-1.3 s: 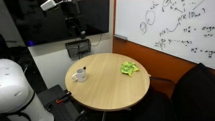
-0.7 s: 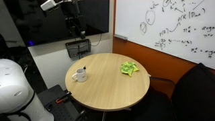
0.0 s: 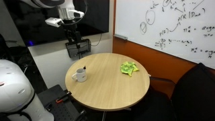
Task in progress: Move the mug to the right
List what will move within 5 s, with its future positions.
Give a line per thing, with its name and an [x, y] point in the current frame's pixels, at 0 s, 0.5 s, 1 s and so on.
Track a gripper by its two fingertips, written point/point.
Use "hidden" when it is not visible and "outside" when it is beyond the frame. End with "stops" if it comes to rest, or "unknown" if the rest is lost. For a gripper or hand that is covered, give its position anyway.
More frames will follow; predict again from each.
white mug: [80, 75] [80, 75] [80, 75] [80, 75] [80, 75] [80, 75] [81, 75] [84, 74] [90, 76] [97, 81] [100, 84]
gripper: [79, 48]/[72, 45] [80, 62]/[76, 57] [82, 72]/[78, 66] [80, 75]/[77, 68] [83, 77]/[80, 71] [83, 78]/[82, 75] [83, 78]/[83, 77] [85, 76]/[85, 75] [93, 77]/[93, 76] [100, 84]/[100, 83] [102, 87]/[102, 87]

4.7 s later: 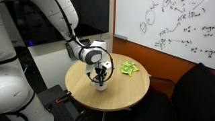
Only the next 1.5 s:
gripper: [101, 85]/[101, 85] [102, 88]/[102, 87] [101, 89]/[102, 87] [103, 83]/[101, 78]

